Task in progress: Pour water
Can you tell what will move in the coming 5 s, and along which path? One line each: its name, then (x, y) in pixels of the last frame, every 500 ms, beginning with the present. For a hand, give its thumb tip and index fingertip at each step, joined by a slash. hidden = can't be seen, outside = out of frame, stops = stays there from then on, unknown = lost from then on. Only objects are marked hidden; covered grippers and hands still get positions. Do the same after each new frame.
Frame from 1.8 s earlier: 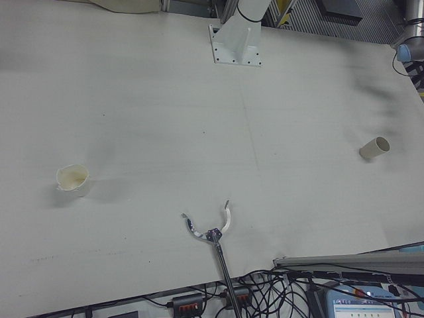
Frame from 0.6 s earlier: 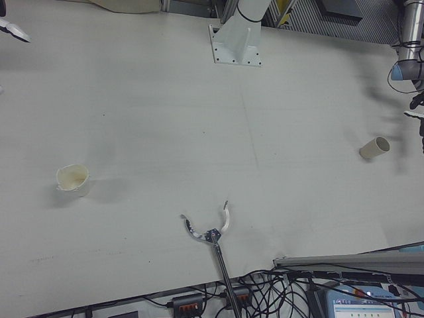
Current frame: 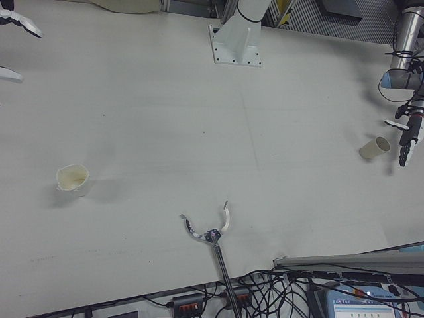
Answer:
beige cylindrical cup: (374, 148) (374, 148) (374, 148) (374, 148) (374, 148) (376, 147) (380, 145) (385, 143) (386, 141) (388, 139) (390, 138)
left robot hand: (42, 36)/(23, 80) (43, 36)/(21, 82) (43, 36)/(20, 83) (38, 34)/(11, 85) (36, 33)/(7, 85) (31, 36)/(4, 88) (22, 41)/(2, 94) (13, 46)/(0, 99) (28, 107)/(8, 157) (42, 148)/(20, 193) (56, 155)/(40, 196)
right robot hand: (385, 121)/(403, 164) (380, 123)/(399, 166) (375, 124)/(394, 168) (369, 126)/(387, 171) (366, 132)/(382, 167) (366, 136)/(381, 161) (369, 138)/(381, 155) (372, 139)/(382, 149) (374, 136)/(384, 146) (375, 134)/(386, 144) (378, 134)/(389, 144)

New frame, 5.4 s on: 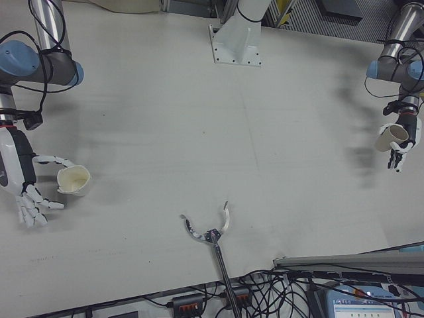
stack of white paper cups: (75, 180) (82, 175) (89, 170) (132, 140) (187, 102) (243, 65) (251, 84) (260, 103) (189, 100) (90, 90) (16, 82)
beige cylindrical cup: (392, 138) (392, 135) (393, 133) (358, 128) (309, 122) (261, 116) (265, 117) (269, 118) (296, 123) (331, 130) (362, 137)
left robot hand: (75, 166)/(64, 207) (83, 161)/(78, 198) (91, 156)/(93, 189) (135, 122)/(144, 160) (193, 77)/(208, 125) (251, 33)/(271, 91) (259, 60)/(271, 106) (268, 86)/(272, 120) (202, 94)/(198, 112) (110, 96)/(100, 95) (41, 97)/(26, 83)
right robot hand: (380, 133)/(391, 143) (380, 131)/(392, 140) (381, 128)/(393, 137) (350, 120)/(354, 133) (306, 111)/(301, 128) (263, 101)/(249, 123) (267, 101)/(256, 127) (271, 101)/(262, 131) (294, 110)/(291, 135) (324, 121)/(328, 139) (352, 131)/(361, 143)

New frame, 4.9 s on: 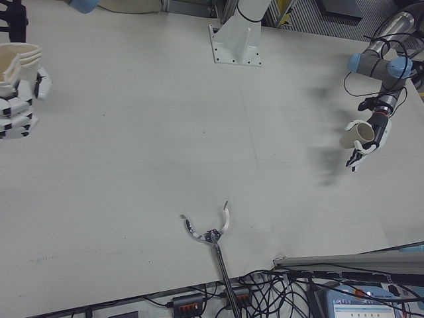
stack of white paper cups: (16, 82) hidden hidden hidden hidden hidden (19, 209) stops
beige cylindrical cup: (356, 136) (380, 140) (395, 143) (396, 144) (395, 145) (393, 147) (390, 148) stops
right robot hand: (346, 129)/(355, 142) (369, 135)/(380, 146) (383, 138)/(394, 149) (385, 139)/(395, 149) (386, 138)/(397, 153) (388, 133)/(402, 163) (389, 128)/(407, 173) outside outside outside outside

